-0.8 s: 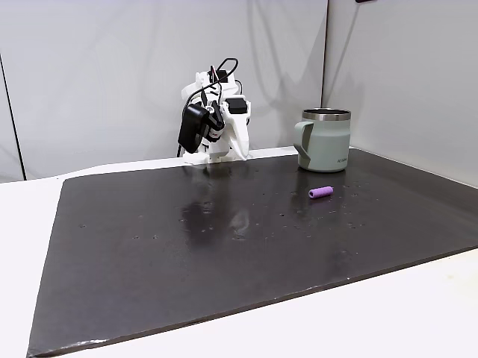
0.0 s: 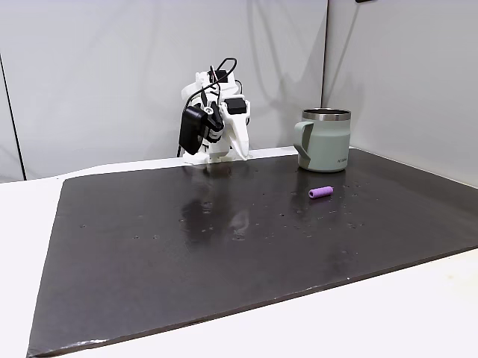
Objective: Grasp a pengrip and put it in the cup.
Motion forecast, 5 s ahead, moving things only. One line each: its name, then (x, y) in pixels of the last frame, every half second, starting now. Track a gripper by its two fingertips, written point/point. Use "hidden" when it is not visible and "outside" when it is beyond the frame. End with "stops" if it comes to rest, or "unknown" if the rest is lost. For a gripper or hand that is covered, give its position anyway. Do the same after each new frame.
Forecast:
purple pen grip: (320, 192) (320, 192) (320, 192) (320, 192) (320, 192) (320, 192) (320, 192) (320, 189) (320, 163) (323, 125) (326, 100)
white robot gripper: (246, 160)/(243, 158) (247, 136)/(244, 134) (261, 157)/(258, 155) (284, 170)/(279, 168) (307, 183)/(299, 181) (319, 192)/(309, 188) (323, 196)/(313, 192) (320, 193)/(313, 189) (320, 165)/(316, 163) (324, 125)/(319, 124) (328, 100)/(323, 100)

